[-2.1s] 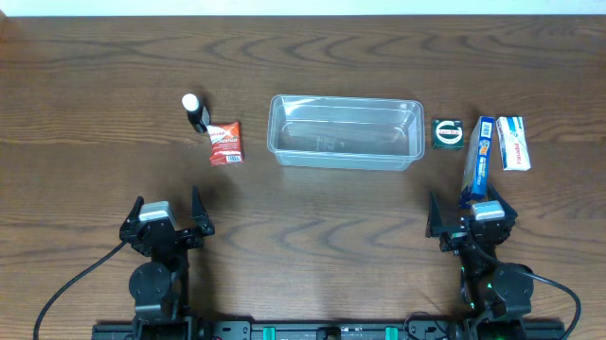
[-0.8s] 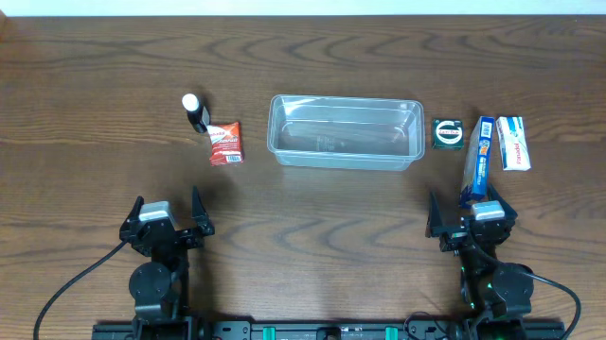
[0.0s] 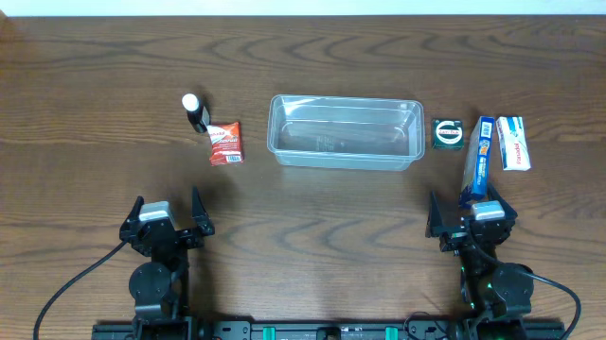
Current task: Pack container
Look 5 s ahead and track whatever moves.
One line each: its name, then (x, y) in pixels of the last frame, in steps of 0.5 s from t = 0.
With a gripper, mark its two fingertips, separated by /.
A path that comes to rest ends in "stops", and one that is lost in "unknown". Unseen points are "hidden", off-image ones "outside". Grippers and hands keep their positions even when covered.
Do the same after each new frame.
robot's right gripper: (433, 193)/(486, 186) (433, 193)/(486, 186) (433, 193)/(486, 186) (433, 193)/(486, 186) (433, 193)/(486, 186) (450, 188)/(510, 183) (471, 172)/(537, 162) (464, 173)/(528, 163) (474, 172)/(530, 181) (482, 173)/(521, 188) (468, 161)/(504, 170)

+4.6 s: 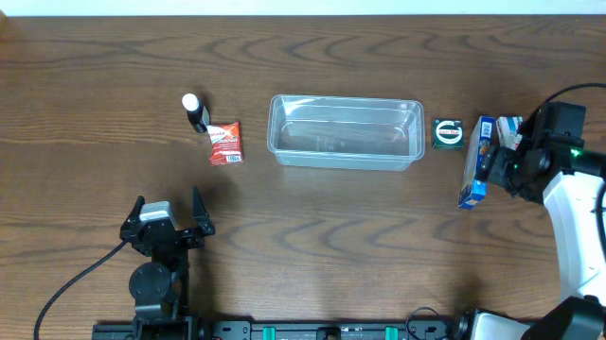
blue and white carton: (477, 161) (477, 161) (477, 161) (477, 161) (478, 162) (465, 155) (429, 133) (394, 111) (367, 105) (373, 127) (381, 136)
robot's right gripper: (480, 168)/(519, 183) (468, 163)/(505, 171) (463, 170)/(495, 177) (470, 171)/(486, 175) (474, 172)/(482, 174) (484, 145)/(494, 146) (481, 96)/(488, 95) (422, 88)/(427, 84) (377, 100)/(378, 99) (365, 115)/(366, 110) (358, 120)/(362, 107)

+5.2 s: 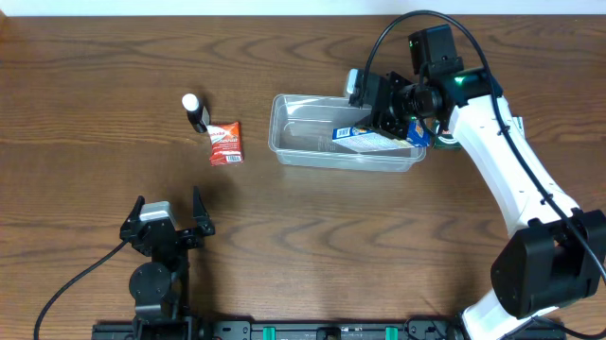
blue and white carton: (381, 136) (381, 136) (380, 136) (378, 137) (372, 138) (370, 138) (371, 139) (367, 138) stops
robot's right gripper: (357, 125)/(362, 103) (364, 137)/(371, 106) (362, 135)/(364, 99) (353, 147)/(350, 112) (355, 142)/(352, 117) (357, 142)/(355, 123) (357, 139)/(356, 129) (350, 127)/(350, 127) (337, 135)/(337, 135) (353, 133)/(353, 133) (354, 131)/(354, 131)

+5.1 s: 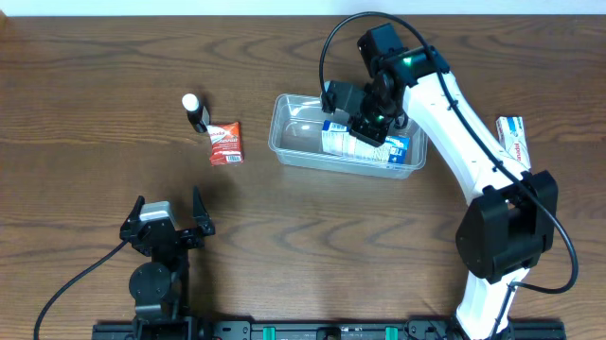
blue and white carton: (365, 144) (368, 157) (368, 157) (372, 150) (375, 145) stops
robot's right gripper: (353, 134)/(353, 134) (357, 147)/(357, 147) (359, 144)/(359, 144) (365, 151)/(371, 130) (361, 136)/(372, 110) (359, 130)/(371, 115) (408, 107)/(426, 104) (428, 129)/(442, 131) (419, 140)/(431, 143) (424, 141)/(427, 141) (423, 133)/(426, 133)

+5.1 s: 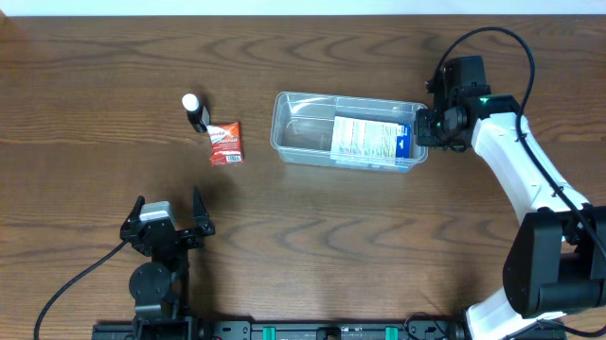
white Panadol box: hidden hidden hidden (513, 144) (513, 144) (513, 144) (514, 143) (519, 135) (504, 100) (387, 74) (354, 107)
robot's right gripper: (423, 132)/(426, 132) (413, 129)/(434, 127) (423, 119)/(443, 118) (487, 127)/(525, 131) (507, 136)/(555, 139) (487, 152)/(528, 152) (499, 153)/(526, 154) (506, 152)/(524, 154) (519, 89)/(537, 89) (383, 105)/(394, 90) (372, 129)/(378, 111)

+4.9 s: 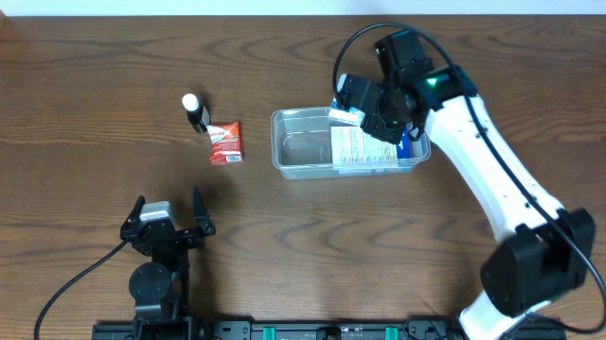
white Panadol box: (351, 104) (364, 117) (377, 131) (385, 139) (386, 136) stops
robot's right gripper: (369, 127)/(376, 109) (381, 134)/(387, 115) (390, 138)/(397, 119) (378, 139)/(381, 134) (381, 154)/(381, 154) (381, 154)/(381, 154) (387, 151)/(387, 151) (390, 152)/(390, 152) (396, 149)/(396, 149) (387, 137)/(387, 137) (431, 101)/(437, 100)

